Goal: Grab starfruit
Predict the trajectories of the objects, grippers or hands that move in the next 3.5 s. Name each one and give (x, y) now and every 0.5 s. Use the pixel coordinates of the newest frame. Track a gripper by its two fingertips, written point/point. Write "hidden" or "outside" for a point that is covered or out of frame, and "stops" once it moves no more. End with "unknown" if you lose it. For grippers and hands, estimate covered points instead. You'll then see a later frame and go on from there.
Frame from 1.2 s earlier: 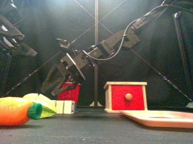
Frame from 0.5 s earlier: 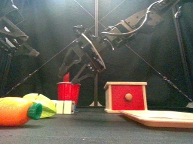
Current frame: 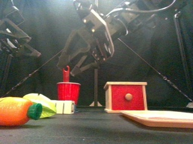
left gripper: (31, 39)/(41, 54) (30, 40)/(40, 55) (31, 41)/(41, 56) (31, 41)/(41, 56) stops
right gripper: (59, 68)/(72, 75) (46, 75)/(62, 79) (37, 88)/(55, 89) (32, 103)/(50, 101) (32, 112)/(48, 108) (35, 115)/(46, 110) (36, 115)/(44, 111) (36, 115)/(43, 111)

